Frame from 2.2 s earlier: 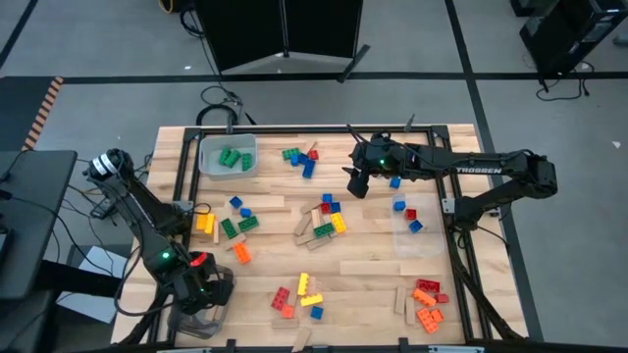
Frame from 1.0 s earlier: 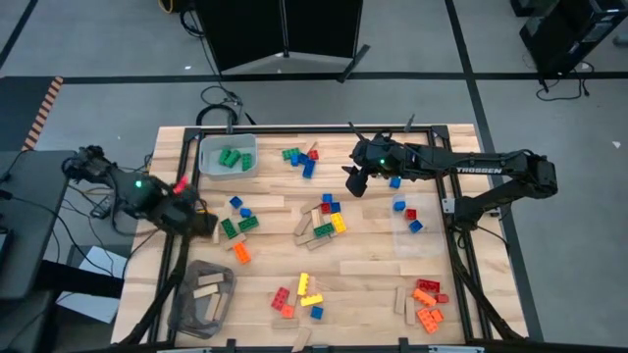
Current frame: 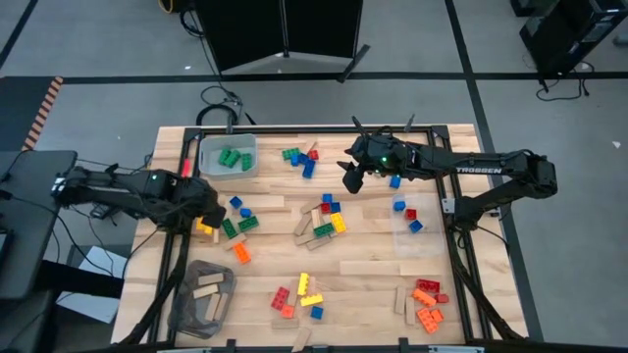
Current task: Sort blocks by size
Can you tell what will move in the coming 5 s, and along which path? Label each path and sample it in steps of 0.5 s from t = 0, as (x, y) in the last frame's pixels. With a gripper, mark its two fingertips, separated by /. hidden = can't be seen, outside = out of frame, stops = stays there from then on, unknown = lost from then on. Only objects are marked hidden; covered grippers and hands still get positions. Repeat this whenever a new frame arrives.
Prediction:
robot's left gripper: (202, 215)/(214, 219) (213, 215)/(221, 222) (212, 218)/(217, 231) (206, 214)/(208, 236) (209, 213)/(209, 236) (223, 205)/(222, 229) (211, 204)/(210, 227) (209, 211)/(209, 234) (210, 217)/(214, 238) (207, 215)/(213, 232) (204, 221)/(212, 237)

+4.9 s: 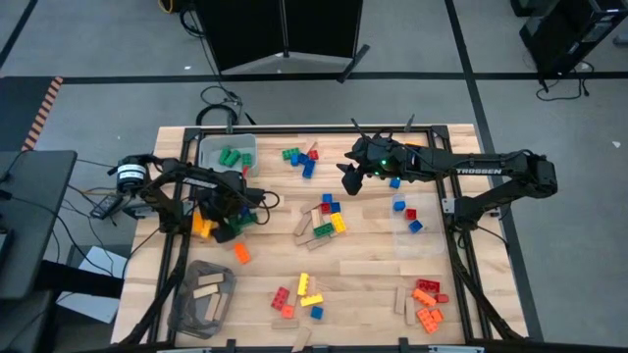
narrow yellow brick: (207, 228) (208, 230) (206, 232) (205, 232) (204, 232) (205, 233) (202, 233) (210, 221) (230, 202) (238, 173) (244, 156)
robot's left gripper: (204, 221)/(211, 237) (206, 222)/(213, 235) (208, 226)/(212, 232) (206, 225)/(210, 231) (205, 225)/(212, 235) (205, 228)/(212, 237) (208, 230)/(211, 234) (212, 217)/(216, 222) (241, 196)/(245, 200) (242, 168)/(247, 170) (246, 150)/(251, 150)

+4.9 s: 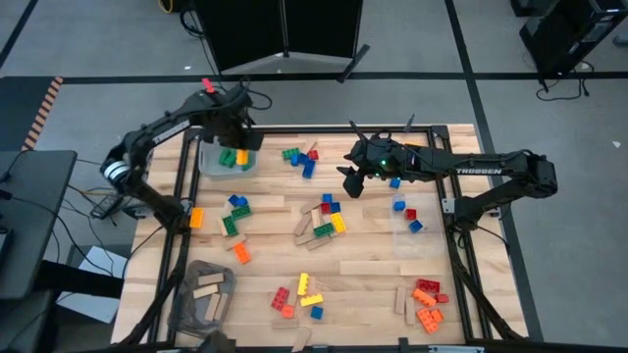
robot's left gripper: (242, 149)/(247, 150) (247, 151)/(254, 152) (249, 148)/(257, 149) (245, 144)/(253, 145) (254, 121)/(262, 124) (274, 143)/(281, 149) (284, 173)/(288, 182) (265, 200)/(269, 209) (263, 218)/(265, 226) stops
robot's right gripper: (337, 168)/(344, 157) (337, 167)/(344, 156) (339, 162)/(346, 151) (343, 166)/(351, 155) (368, 177)/(377, 169) (402, 195)/(410, 191) (404, 236)/(409, 234) (414, 271)/(416, 270) (427, 287)/(433, 285) (419, 305)/(430, 295) (421, 310)/(432, 300)

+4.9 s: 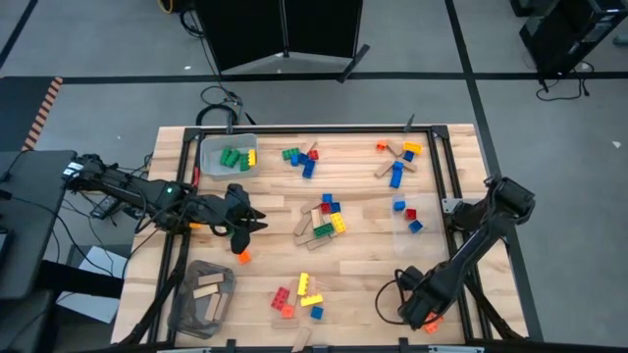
long orange brick: hidden hidden hidden hidden hidden hidden (289, 163) (292, 161) (294, 158) (297, 154) (302, 156)
robot's left gripper: (266, 217)/(268, 226) (266, 217)/(268, 226) (268, 217)/(270, 226) (272, 216)/(274, 224) (273, 212)/(275, 220) (264, 193)/(267, 201) (254, 167)/(260, 172) (251, 151)/(257, 154) (273, 148)/(277, 154) (289, 142)/(290, 149) (293, 140)/(296, 146)
robot's right gripper: (423, 308)/(434, 298) (419, 309)/(426, 302) (422, 306)/(427, 301) (410, 286)/(416, 282) (351, 237)/(356, 232) (294, 173)/(297, 168) (289, 171)/(291, 166) (293, 167)/(294, 161) (292, 171)/(293, 166) (295, 162)/(298, 157) (300, 166)/(304, 161)

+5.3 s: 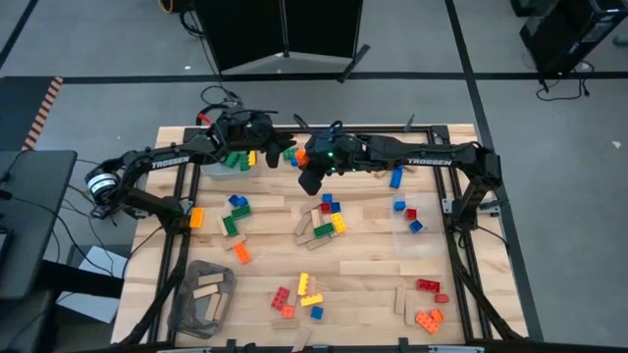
long orange brick: (302, 157) (302, 157) (308, 154) (315, 151) (312, 149) (307, 147) (307, 146) (308, 146) (273, 148) (239, 149) (223, 152)
robot's left gripper: (294, 137)/(297, 143) (296, 140)/(298, 147) (297, 138)/(300, 148) (305, 142)/(302, 158) (309, 139)/(305, 156) (313, 138)/(309, 154) (312, 145)/(310, 152) (310, 137)/(309, 143) (284, 123)/(287, 125) (240, 133)/(245, 134) (217, 147)/(223, 147)
robot's right gripper: (300, 168)/(303, 162) (300, 167)/(304, 162) (309, 158)/(313, 153) (316, 158)/(319, 152) (305, 159)/(308, 153) (303, 158)/(306, 151) (303, 159)/(306, 152) (309, 164)/(315, 152) (328, 172)/(336, 162) stops

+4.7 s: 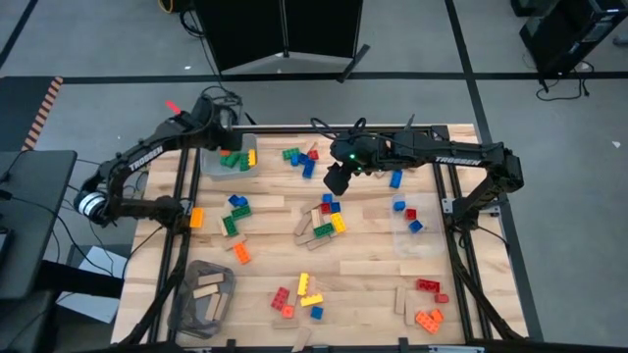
long orange brick: (225, 150) (222, 153) (218, 155) (214, 163) stops
robot's left gripper: (225, 143)/(231, 143) (217, 151)/(223, 151) (216, 151)/(223, 151) (216, 148)/(224, 149) (224, 142)/(232, 142) (250, 130)/(257, 132) (258, 129)/(264, 132) (262, 121)/(268, 124) (262, 117)/(268, 120) stops
robot's right gripper: (328, 169)/(336, 160) (328, 170)/(336, 160) (328, 173)/(335, 163) (328, 173)/(335, 163) (339, 173)/(346, 163) (368, 179)/(378, 172) (390, 177)/(402, 175) (375, 142)/(384, 141) (364, 123)/(377, 119) (369, 139)/(387, 135) (373, 147)/(389, 143)

